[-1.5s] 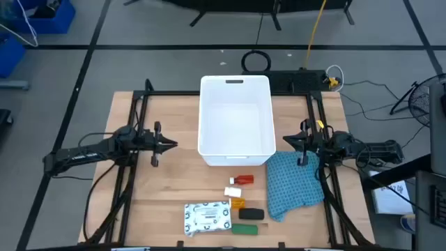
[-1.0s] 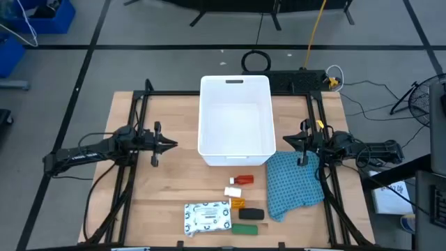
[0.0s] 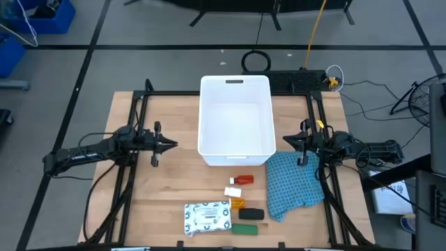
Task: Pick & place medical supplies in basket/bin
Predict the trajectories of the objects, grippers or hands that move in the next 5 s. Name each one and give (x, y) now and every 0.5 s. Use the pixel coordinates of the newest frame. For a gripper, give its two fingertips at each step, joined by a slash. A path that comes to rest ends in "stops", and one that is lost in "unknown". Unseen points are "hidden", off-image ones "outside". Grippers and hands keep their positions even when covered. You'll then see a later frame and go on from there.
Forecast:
robot's right gripper: (281, 140)/(281, 140) (281, 140)/(281, 140) (281, 140)/(281, 140) (281, 140)/(281, 140) (281, 140)/(281, 140) (289, 134)/(289, 134) (270, 148)/(270, 146) (255, 195)/(254, 181) (253, 214)/(251, 199) (254, 222)/(252, 208) (254, 221)/(252, 209)

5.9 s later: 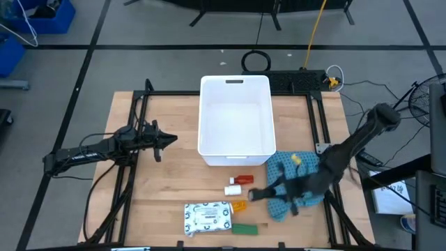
black bottle: (260, 194) (280, 170) (246, 109) (240, 113) (234, 116) (229, 120) (233, 128) stops
robot's left gripper: (177, 137)/(178, 139) (177, 137)/(178, 139) (177, 136)/(177, 138) (177, 136)/(178, 138) (177, 137)/(178, 138) (177, 137)/(178, 139) (177, 137)/(178, 139) (177, 137)/(178, 139) (177, 137)/(178, 139) (178, 139)/(178, 141) (174, 155)/(173, 157)
robot's right gripper: (266, 196)/(264, 190) (282, 173)/(281, 168) (253, 114)/(254, 109) (230, 113)/(229, 109) (230, 123)/(230, 120) (231, 121)/(230, 113) (233, 110)/(234, 99) (261, 141)/(260, 140) (281, 157)/(281, 157) (278, 155)/(278, 155) (277, 154)/(277, 154)

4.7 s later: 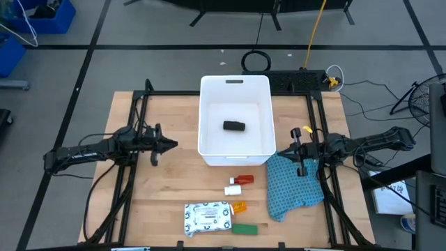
patterned pack of wipes: (208, 218) (208, 218) (208, 218) (208, 218) (208, 218) (208, 218) (209, 218) (210, 219) (204, 193) (208, 166) (219, 137)
robot's left gripper: (178, 144)/(177, 146) (176, 154)/(176, 156) (192, 188)/(192, 190) (189, 211)/(189, 223) (192, 217)/(192, 239) (198, 216)/(199, 237) (196, 220)/(196, 228) (197, 225)/(197, 225) (192, 197)/(192, 197) (174, 165)/(174, 165) (176, 130)/(176, 130)
robot's right gripper: (277, 154)/(277, 153) (277, 154)/(277, 154) (278, 152)/(278, 152) (279, 151)/(279, 151) (278, 149)/(278, 149) (278, 142)/(278, 142) stops

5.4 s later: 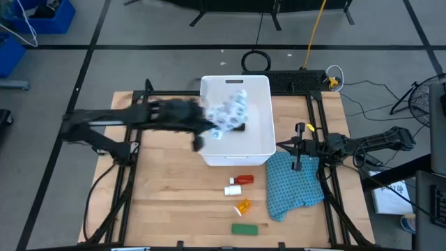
patterned pack of wipes: (227, 114) (245, 137) (243, 142) (243, 144) (243, 147) stops
robot's left gripper: (219, 126)/(219, 126) (232, 145)/(232, 145) (231, 143)/(231, 143) (232, 142)/(231, 148) (230, 119)/(228, 131) (198, 141)/(198, 141) (183, 145)/(183, 145) (177, 144)/(177, 144) (178, 138)/(178, 139) (177, 137)/(177, 137) (177, 135)/(177, 137)
robot's right gripper: (277, 144)/(277, 144) (277, 144)/(277, 144) (277, 144)/(277, 144) (277, 144)/(277, 144) (277, 144)/(277, 144) (277, 146)/(277, 146) (277, 147)/(277, 147) (277, 147)/(277, 147) (277, 149)/(277, 149) (262, 167)/(262, 167) (241, 205)/(238, 194)

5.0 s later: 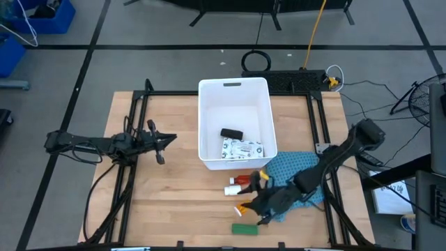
orange pill bottle: (242, 207) (243, 207) (243, 207) (239, 207) (270, 184) (262, 152) (254, 121) (245, 104) (235, 110) (232, 115) (234, 119)
robot's right gripper: (241, 205)/(238, 194) (244, 216)/(239, 204) (244, 213)/(240, 203) (240, 211)/(237, 203) (270, 188)/(266, 179) (284, 166)/(282, 157) (270, 132)/(272, 123) (237, 105)/(239, 98) (231, 112)/(232, 106) (234, 121)/(236, 115) (235, 121)/(238, 111)

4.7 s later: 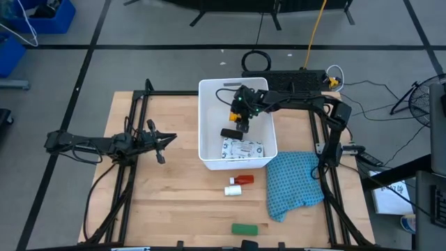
robot's left gripper: (177, 134)/(177, 136) (177, 135)/(177, 137) (177, 134)/(177, 136) (176, 134)/(177, 135) (177, 135)/(177, 136) (176, 133)/(176, 134) (173, 126)/(173, 128) (195, 141)/(195, 141) (202, 167)/(203, 167) (220, 187)/(220, 188) (231, 189)/(231, 202)
robot's right gripper: (235, 121)/(236, 113) (236, 116)/(238, 106) (246, 117)/(246, 116) (271, 141)/(271, 141) (276, 152)/(276, 152) (278, 151)/(278, 151) (279, 153)/(279, 153) (286, 158)/(286, 158) (286, 155)/(286, 155) (286, 159)/(286, 159) (284, 159)/(284, 159)

